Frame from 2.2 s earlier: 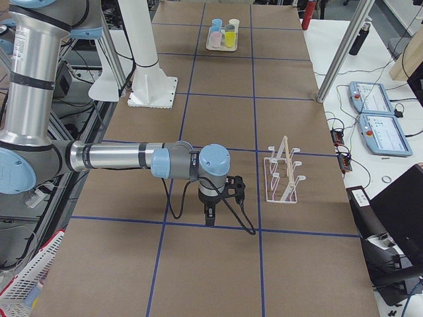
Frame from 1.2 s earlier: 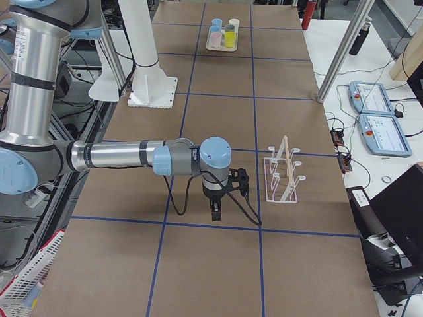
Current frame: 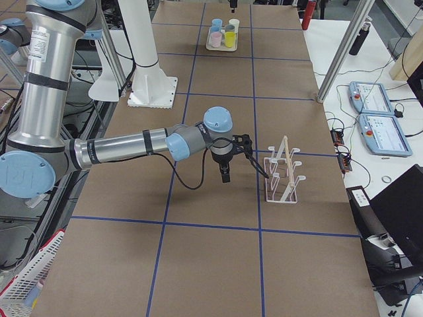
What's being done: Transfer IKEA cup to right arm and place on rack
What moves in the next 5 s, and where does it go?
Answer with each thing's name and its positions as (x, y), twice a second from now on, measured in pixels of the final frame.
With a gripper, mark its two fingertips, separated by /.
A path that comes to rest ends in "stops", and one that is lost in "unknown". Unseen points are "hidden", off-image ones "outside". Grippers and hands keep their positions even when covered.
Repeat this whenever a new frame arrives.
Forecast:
white cup: (234, 26) (234, 26) (234, 26) (234, 26) (234, 26) (234, 26) (234, 26) (234, 26) (236, 24) (241, 22) (245, 20)
robot's left gripper: (236, 7)/(233, 12) (235, 11)/(234, 16) (236, 13)/(235, 18) (237, 14)/(236, 19) (236, 17)/(235, 21) (235, 20)/(235, 22) (235, 21)/(235, 21) (235, 21)/(235, 21) (235, 21)/(235, 21) (239, 17)/(239, 17) (245, 14)/(245, 14)
robot's right gripper: (224, 161)/(226, 180) (223, 160)/(226, 179) (223, 160)/(226, 179) (223, 160)/(226, 179) (223, 160)/(226, 179) (223, 160)/(226, 180) (223, 160)/(226, 179) (223, 160)/(226, 179) (223, 159)/(226, 178) (225, 155)/(230, 174) (232, 145)/(240, 163)

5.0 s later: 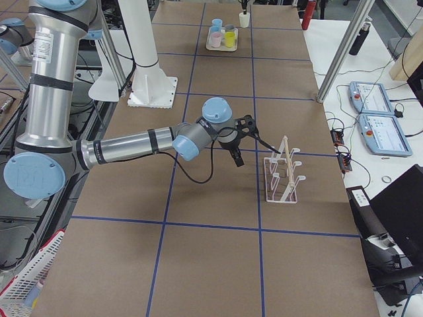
white cup: (245, 20) (247, 19) (247, 19) (249, 19) (254, 16) (260, 14) (262, 12) (262, 11) (260, 14) (257, 19) (254, 24)
robot's left gripper: (245, 14)/(245, 15) (247, 14)/(247, 14) (248, 14)/(248, 14) (248, 13)/(248, 13) (253, 12)/(253, 12) (258, 9)/(258, 9) (261, 8)/(261, 8) (260, 7)/(260, 7) (260, 5)/(260, 5) (258, 10)/(258, 10) (251, 19)/(251, 19)
robot's right gripper: (232, 146)/(239, 164) (243, 130)/(254, 147) (250, 117)/(262, 132) (253, 102)/(267, 116) (249, 91)/(264, 102) (251, 83)/(266, 92) (248, 74)/(263, 81) (243, 68)/(257, 74) (238, 61)/(252, 66) (233, 47)/(246, 51) (232, 37)/(246, 40)

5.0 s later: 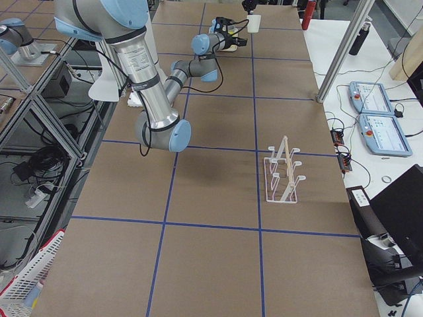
white cup: (254, 24) (251, 22) (247, 20) (245, 21) (243, 23) (243, 25) (243, 26) (244, 28) (247, 33) (250, 37) (258, 45)
robot's left gripper: (251, 19)/(251, 19) (242, 18)/(242, 18) (243, 16)/(243, 15) (242, 18)/(242, 17) (240, 20)/(241, 20) (241, 22)/(241, 22) (241, 22)/(241, 22) (240, 22)/(241, 22) (237, 21)/(244, 18) (240, 16)/(248, 13) (249, 15)/(256, 11)
robot's right gripper: (232, 37)/(246, 41) (234, 36)/(248, 40) (232, 35)/(246, 40) (231, 34)/(245, 38) (230, 33)/(244, 35) (230, 33)/(244, 35) (232, 33)/(245, 35) (235, 34)/(245, 35) (235, 35)/(245, 36) (241, 42)/(250, 43) (251, 53)/(260, 53)

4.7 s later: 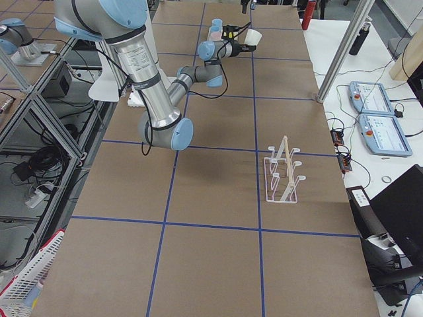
white cup: (252, 39) (262, 49) (273, 63) (285, 76) (296, 90) (301, 104) (304, 117) (303, 127) (302, 138) (301, 146) (300, 151)
robot's left gripper: (244, 14)/(251, 10) (251, 17)/(257, 14) (256, 15)/(257, 17) (253, 9)/(252, 13) (250, 7)/(249, 11) (248, 3)/(246, 7) stops
robot's right gripper: (245, 46)/(254, 47) (254, 56)/(263, 56) (263, 69)/(272, 68) (275, 86)/(286, 81) (289, 99)/(300, 89) (298, 106)/(308, 94) (305, 120)/(313, 109) (307, 135)/(314, 125) (305, 141)/(312, 132) (302, 147)/(309, 138) (301, 148)/(308, 139)

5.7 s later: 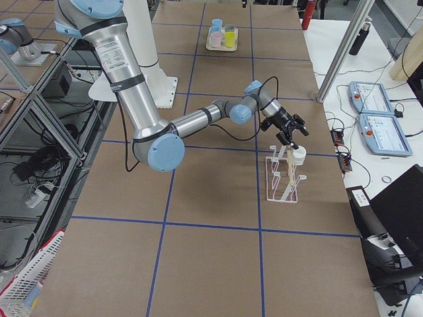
grey cup: (229, 31) (229, 31) (229, 31) (229, 31) (229, 31) (229, 31) (229, 31) (231, 28) (233, 25) (234, 22) (242, 13)
robot's left gripper: (245, 5)/(244, 8) (245, 5)/(244, 8) (247, 2)/(245, 6) outside/(241, 6) (237, 11)/(234, 17) (233, 19)/(231, 25) (232, 21)/(231, 27) (229, 28)/(229, 29) (227, 30)/(227, 30) (233, 20)/(233, 20) (244, 6)/(244, 6)
robot's right gripper: (297, 148)/(307, 136) (300, 135)/(310, 121) (290, 121)/(305, 106) (274, 105)/(290, 102) (261, 92)/(273, 97) (256, 90)/(268, 96) (255, 90)/(266, 97) (255, 90)/(266, 97) (255, 89)/(265, 97) (254, 88)/(265, 95) (253, 80)/(264, 87)

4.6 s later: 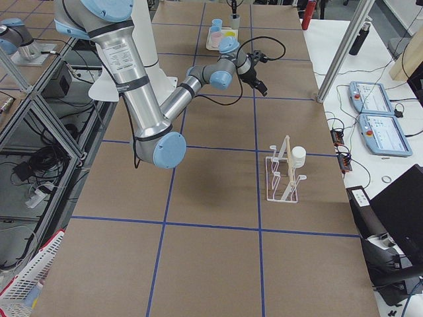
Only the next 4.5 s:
grey cup: (235, 22) (243, 11) (249, 5) hidden hidden (249, 10) (246, 11) (243, 13) (241, 15) (241, 16)
robot's left gripper: (234, 19)/(234, 19) (245, 5)/(245, 5) (249, 0)/(249, 0) outside (248, 3)/(249, 3) (246, 7)/(246, 7) (243, 9)/(243, 9) (239, 12)/(239, 12) (238, 14)/(238, 14) (238, 15)/(238, 15)
robot's right gripper: (254, 88)/(265, 95) (253, 78)/(264, 85) (251, 62)/(263, 68) (244, 49)/(256, 55) (238, 37)/(251, 41) (234, 32)/(247, 35) (231, 30)/(243, 33) (230, 29)/(243, 32) stops

